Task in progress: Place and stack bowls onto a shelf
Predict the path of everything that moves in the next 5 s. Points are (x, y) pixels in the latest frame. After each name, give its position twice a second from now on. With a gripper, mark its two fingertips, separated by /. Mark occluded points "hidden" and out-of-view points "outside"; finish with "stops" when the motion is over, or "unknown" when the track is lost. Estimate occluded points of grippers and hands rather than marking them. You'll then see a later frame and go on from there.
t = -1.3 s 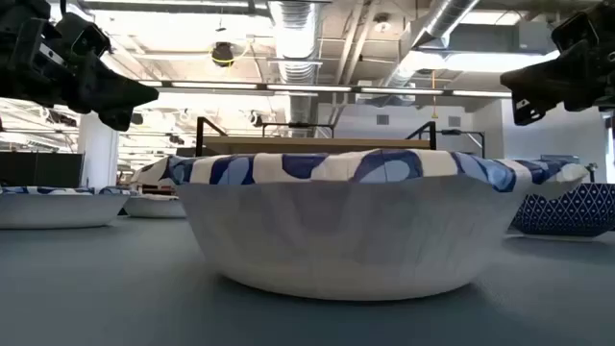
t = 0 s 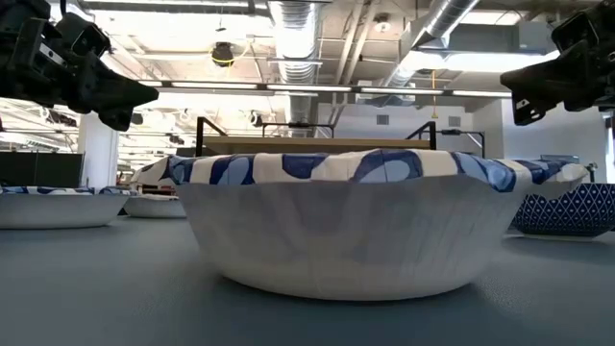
red patterned bowl: hidden hidden hidden hidden hidden hidden hidden hidden hidden (486, 171) (472, 149)
robot's left gripper: (155, 94)/(155, 94) (155, 94)/(155, 94) (155, 93)/(155, 93) (168, 94)/(168, 94) (162, 101)/(162, 101) (167, 122)/(170, 115) (169, 126)/(175, 112) (169, 126)/(175, 112) (164, 111)/(170, 99) (168, 109)/(175, 100) (175, 113)/(184, 102)
robot's right gripper: (503, 85)/(500, 87) (503, 85)/(500, 87) (503, 85)/(500, 87) (485, 43)/(484, 46) (503, 87)/(503, 87) (514, 154)/(517, 154) (512, 185)/(528, 187) (522, 204)/(544, 204) (520, 208)/(523, 208) (517, 173)/(520, 173) (497, 153)/(500, 153)

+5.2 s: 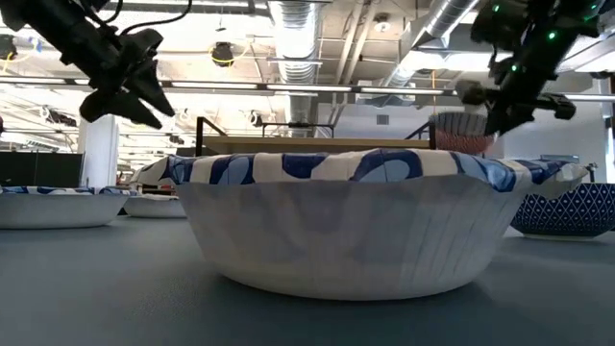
red patterned bowl: (462, 135) (429, 116) (396, 97) (369, 89) (368, 119) (370, 130) (373, 129) stops
robot's left gripper: (162, 126)/(172, 116) (159, 129)/(169, 118) (148, 141)/(156, 132) (144, 145)/(151, 138) (168, 154)/(177, 149) (203, 170)/(213, 164) (233, 140)/(241, 131) (253, 108)/(260, 97) (264, 155)/(271, 144) (283, 203)/(292, 198) (287, 204)/(288, 204)
robot's right gripper: (482, 137)/(485, 137) (448, 91)/(450, 93) (407, 60)/(409, 61) (380, 101)/(382, 102) (379, 132)/(382, 133) (384, 134)/(391, 136) (381, 107)/(397, 113) (436, 71)/(452, 77) (462, 93)/(481, 101) stops

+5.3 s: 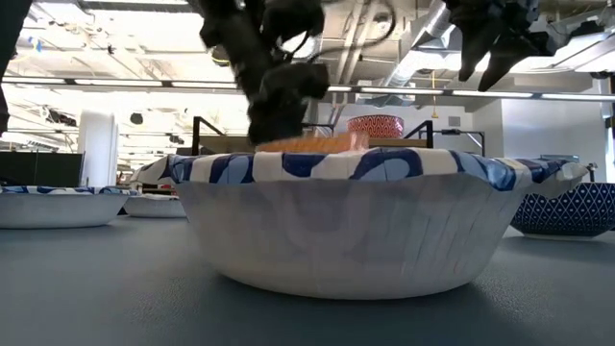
orange bowl with teal interior: (313, 163) (355, 76) (345, 64) (357, 51) (368, 42) (372, 58) (378, 86) (380, 107) (378, 117) stops
robot's left gripper: (308, 167)/(308, 167) (344, 80)/(344, 80) (331, 57)/(332, 58) (347, 27)/(348, 27) (353, 14)/(354, 14) (367, 6)/(368, 6) (323, 11)/(325, 11) (314, 47)/(316, 46) (313, 54)/(314, 53) stops
robot's right gripper: (461, 82)/(480, 93) (419, 46)/(434, 62) (382, 16)/(393, 27) (377, 31)/(387, 39) (382, 46)/(389, 49) (381, 76)/(383, 76) (388, 85)/(390, 86) (388, 119)/(389, 120) (388, 124)/(395, 128) (388, 97)/(402, 106) (375, 111)/(382, 112)

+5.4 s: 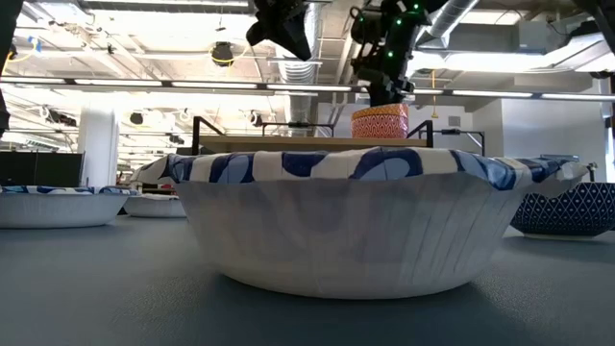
robot's left gripper: (307, 60)/(308, 59) (307, 60)/(308, 60) (305, 62)/(306, 61) (303, 63)/(304, 63) (302, 65)/(303, 65) (312, 86)/(313, 86) (324, 80)/(325, 79) (323, 80)/(324, 79) (303, 42)/(304, 40) (315, 60)/(318, 57) (324, 65)/(330, 59)
robot's right gripper: (371, 123)/(378, 123) (371, 103)/(378, 104) (388, 112)/(397, 117) (388, 119)/(397, 124) (388, 88)/(396, 96) (388, 86)/(388, 86) (394, 105)/(394, 105) (393, 90)/(393, 90) (404, 68)/(404, 68) (497, 126)/(502, 129) (555, 180)/(571, 180)

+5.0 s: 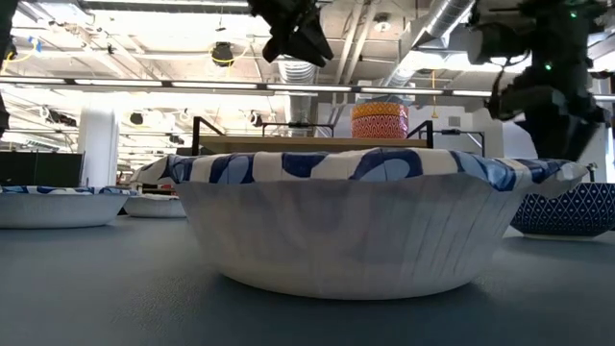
dark blue patterned bowl: (563, 210) (561, 210) (555, 209) (520, 196) (454, 108) (397, 64) (379, 90) (380, 100) stops
robot's left gripper: (324, 65)/(330, 59) (318, 71)/(324, 66) (314, 74)/(320, 68) (312, 74)/(318, 68) (310, 76)/(316, 70) (312, 74)/(317, 69) (292, 90)/(297, 86) (291, 90)/(296, 87) (290, 90)/(295, 87) stops
robot's right gripper: (552, 177)/(568, 177) (558, 213)/(574, 213) (553, 212)/(558, 212) (532, 209)/(535, 210) (469, 117)/(472, 119) (408, 72)/(411, 73) (392, 97)/(395, 98) (397, 106)/(399, 107) (396, 106)/(400, 107) (391, 104)/(400, 108) (385, 94)/(392, 97)

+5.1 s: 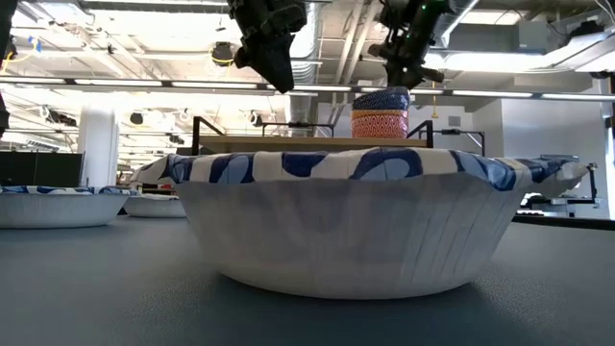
robot's left gripper: (286, 92)/(292, 89) (285, 94)/(290, 91) (281, 95)/(287, 93) (281, 96)/(286, 94) (281, 96)/(286, 94) (289, 92)/(295, 89) (339, 63)/(347, 54) (357, 36)/(368, 23) outside outside (352, 9)/outside
robot's right gripper: (387, 101)/(394, 104) (385, 94)/(392, 97) (390, 85)/(395, 88) (404, 94)/(410, 98) (394, 87)/(399, 91) (415, 34)/(419, 42) (484, 42)/(486, 54) (520, 76)/(519, 91) outside outside outside

